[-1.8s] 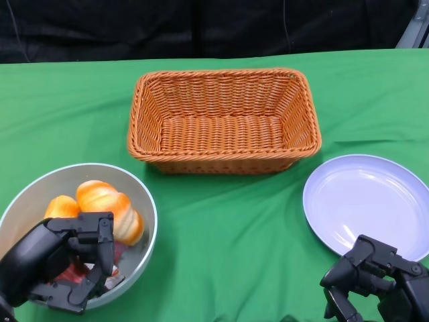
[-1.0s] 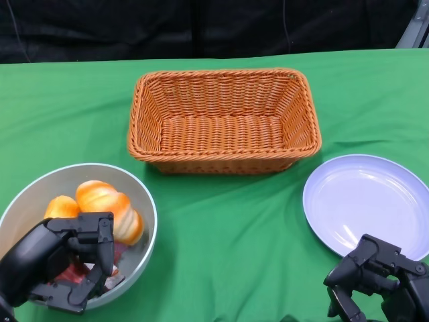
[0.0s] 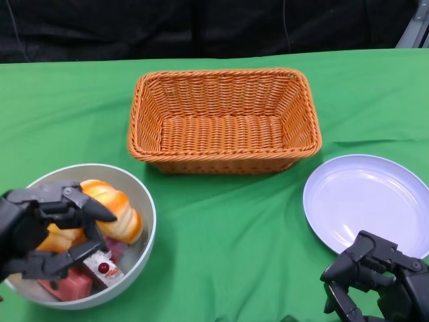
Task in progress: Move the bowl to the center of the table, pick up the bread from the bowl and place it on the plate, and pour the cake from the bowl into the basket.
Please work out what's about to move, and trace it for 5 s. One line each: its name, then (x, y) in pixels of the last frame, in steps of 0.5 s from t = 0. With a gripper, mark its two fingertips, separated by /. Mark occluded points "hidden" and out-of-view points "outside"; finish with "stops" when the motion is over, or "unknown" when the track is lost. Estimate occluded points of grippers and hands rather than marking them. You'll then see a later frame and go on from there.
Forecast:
gray bowl: (77, 236) (77, 236) (77, 236) (77, 236) (77, 236) (85, 238) (97, 242) (110, 245) (132, 248) (160, 250) (188, 252)
striped croissant bread: (109, 212) (109, 212) (109, 212) (109, 212) (109, 212) (115, 213) (125, 214) (135, 215) (153, 216) (176, 217) (198, 218)
ring-shaped bread: (54, 237) (54, 237) (54, 237) (54, 237) (54, 237) (61, 241) (74, 246) (87, 252) (108, 257) (136, 263) (163, 268)
chocolate cake slice with cherry: (99, 267) (99, 267) (99, 267) (99, 267) (99, 267) (108, 268) (123, 271) (138, 273) (162, 275) (191, 275) (221, 276)
pink cake slice: (65, 281) (65, 281) (65, 281) (65, 281) (65, 281) (74, 284) (90, 289) (106, 294) (130, 298) (160, 301) (190, 305)
purple cake slice: (107, 249) (107, 249) (107, 249) (107, 249) (107, 249) (113, 250) (124, 251) (134, 252) (153, 252) (178, 252) (203, 252)
left gripper: (102, 244)/(116, 219) outside outside outside outside outside outside (44, 178)/(67, 197) (57, 181)/(80, 201) (78, 188)/(102, 208) (99, 194)/(125, 215)
right gripper: (328, 284)/(322, 278) (326, 284)/(320, 278) (324, 283)/(317, 277) (323, 284)/(316, 278) (321, 284)/(314, 278) (320, 283)/(313, 277) (319, 283)/(312, 276) (319, 282)/(311, 275) (317, 282)/(310, 275) (315, 281)/(307, 275) (312, 281)/(305, 274)

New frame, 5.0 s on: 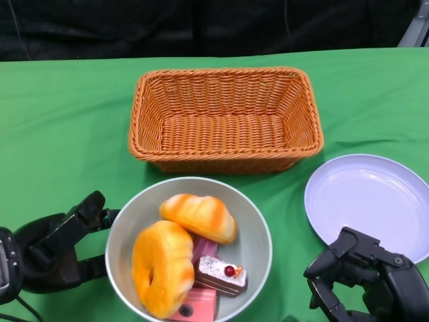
gray bowl: (188, 252) (196, 249) (202, 246) (202, 246) (202, 246) (202, 246) (202, 246) (202, 246) (201, 246) (203, 246) (205, 246)
striped croissant bread: (198, 218) (211, 217) (221, 215) (221, 215) (221, 215) (221, 215) (221, 215) (220, 215) (217, 214) (212, 211) (208, 208)
ring-shaped bread: (163, 268) (170, 259) (176, 252) (176, 252) (176, 252) (176, 252) (176, 252) (176, 253) (175, 254) (178, 257) (180, 259)
chocolate cake slice with cherry: (221, 276) (224, 275) (227, 275) (227, 275) (227, 275) (227, 275) (227, 275) (227, 275) (228, 272) (233, 268) (236, 265)
pink cake slice: (190, 305) (192, 300) (194, 296) (194, 296) (194, 296) (194, 296) (194, 296) (195, 296) (197, 295) (204, 295) (210, 295)
purple cake slice: (203, 252) (211, 251) (217, 250) (217, 250) (217, 250) (217, 250) (217, 250) (217, 250) (217, 248) (219, 246) (220, 245)
left gripper: (99, 194)/(125, 215) (106, 182)/(121, 193) (103, 171)/(106, 169) (77, 180)/(88, 167) (68, 196)/(91, 188) (73, 200)/(91, 198) (77, 200)/(94, 197) stops
right gripper: (312, 281)/(305, 274) (313, 280)/(306, 273) (314, 279)/(307, 273) (322, 282)/(314, 274) (317, 282)/(307, 251) (286, 268)/(277, 200) (257, 241)/(252, 175) (240, 225)/(236, 170) (235, 224)/(230, 172) (228, 220)/(224, 170) (224, 217)/(220, 168)

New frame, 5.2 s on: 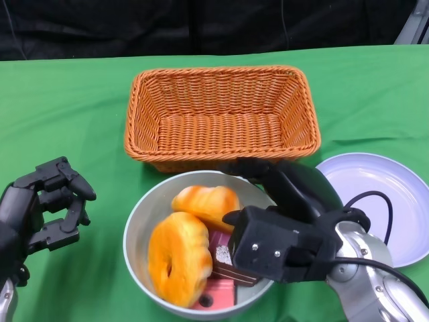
ring-shaped bread: (179, 259) (180, 269) (184, 267) (184, 267) (184, 267) (184, 267) (184, 267) (186, 266) (189, 264) (189, 261) (185, 256)
chocolate cake slice with cherry: (235, 265) (237, 270) (241, 269) (241, 269) (241, 269) (241, 269) (241, 269) (242, 268) (245, 264) hidden hidden
pink cake slice: (210, 295) (212, 301) (212, 301) (212, 301) (212, 301) (212, 301) (212, 301) (215, 299) (220, 297) (222, 291) (219, 282)
right gripper: (223, 218)/(219, 168) (216, 225)/(211, 172) (208, 228)/(199, 170) (206, 236)/(195, 176) (220, 214)/(208, 160) (223, 211)/(210, 159) (220, 217)/(207, 166) (218, 224)/(201, 175) (214, 230)/(197, 178) (208, 229)/(194, 176) (201, 225)/(192, 172)

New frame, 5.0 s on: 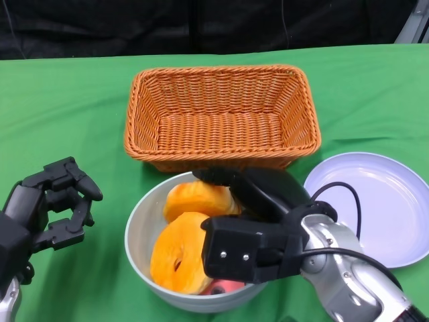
gray bowl: (206, 241) (204, 245) (200, 247) (207, 245) (213, 248) stops
striped croissant bread: (202, 202) (199, 207) (200, 209) (202, 205) (204, 200) (209, 184) (225, 167) (253, 168) (293, 168) (344, 167) (371, 170)
ring-shaped bread: (185, 256) (182, 260) (178, 261) (186, 258) (192, 267) stops
chocolate cake slice with cherry: hidden hidden hidden (244, 256) (248, 262) stops
pink cake slice: (219, 282) (216, 291) (205, 295) (216, 289) (225, 298) stops
right gripper: (201, 225)/(192, 172) (200, 227)/(186, 187) (199, 230)/(182, 194) (208, 217)/(190, 184) (216, 207)/(197, 175) (227, 193)/(209, 162) (250, 180)/(233, 149) (278, 185)/(265, 152) (318, 187)/(308, 154) (365, 188)/(358, 157) (388, 191)/(381, 161)

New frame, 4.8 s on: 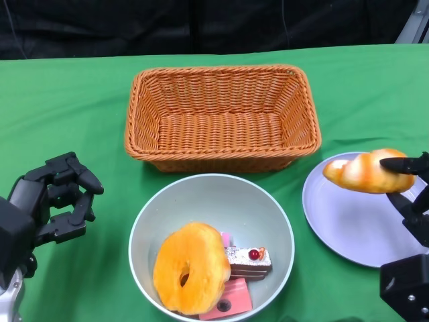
striped croissant bread: (369, 172) (374, 168) (376, 167) (372, 177) (370, 179) stops
lavender plate: (371, 211) (371, 211) (371, 210) (371, 206) (370, 200) (369, 194) stops
left gripper: (88, 195)/(102, 193) (86, 195)/(101, 193) (85, 195)/(100, 193) (84, 195)/(99, 193) (84, 195)/(100, 193) (84, 195)/(100, 193) (86, 195)/(101, 194) (89, 196)/(103, 194) (93, 195)/(107, 194) (97, 197)/(111, 196) (101, 198)/(114, 197)
right gripper: (387, 193)/(380, 162) (389, 188)/(383, 159) (388, 186)/(384, 158) (378, 196)/(375, 166) (360, 198)/(365, 161) (343, 200)/(356, 157) (314, 214)/(318, 159) (282, 230)/(266, 164) (269, 199)/(241, 146) (261, 183)/(227, 138) (253, 209)/(212, 171)

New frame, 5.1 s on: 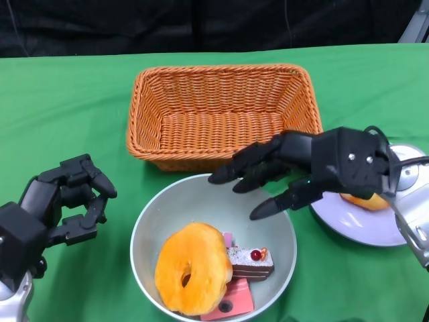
chocolate cake slice with cherry: (248, 264) (248, 264) (248, 264) (248, 264) (248, 264) (248, 264) (248, 264) (248, 264) (249, 266) (252, 277) (253, 283)
pink cake slice: (226, 299) (226, 299) (226, 299) (226, 299) (226, 299) (226, 299) (226, 299) (226, 299) (225, 300) (221, 305) (218, 308)
left gripper: (102, 198)/(115, 197) (103, 199)/(117, 197) (113, 199)/(118, 196) (123, 200)/(116, 197) (122, 199)/(114, 200) (125, 203)/(113, 201) (120, 204)/(113, 201) (106, 202)/(113, 201) (96, 202)/(112, 203) stops
right gripper: (251, 217)/(208, 180) (244, 228)/(196, 184) (240, 248)/(183, 195) (239, 263)/(179, 211) (240, 265)/(180, 218) (237, 273)/(173, 229) (234, 282)/(171, 244) (235, 288)/(175, 259) (232, 292)/(178, 271) (222, 290)/(178, 273) (215, 289)/(178, 274)

